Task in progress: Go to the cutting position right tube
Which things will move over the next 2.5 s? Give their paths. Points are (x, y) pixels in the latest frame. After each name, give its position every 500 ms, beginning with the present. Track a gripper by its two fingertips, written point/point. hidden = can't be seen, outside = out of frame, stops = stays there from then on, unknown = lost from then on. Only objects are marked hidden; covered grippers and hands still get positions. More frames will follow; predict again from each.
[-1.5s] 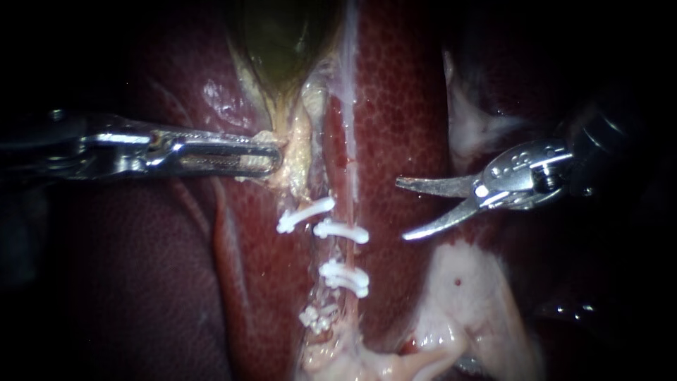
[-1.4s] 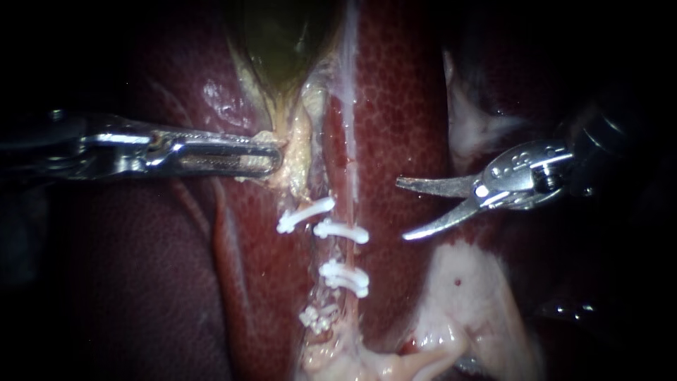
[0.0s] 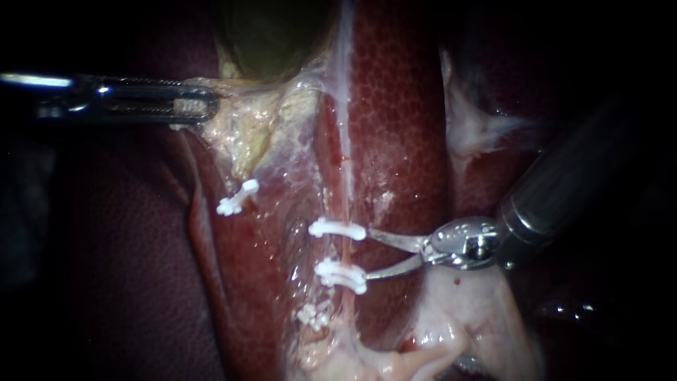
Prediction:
right gripper: (364, 231)/(360, 278) (351, 244)/(343, 286) (326, 240)/(320, 284) (301, 239)/(299, 282) (295, 235)/(293, 277) (294, 236)/(292, 276)

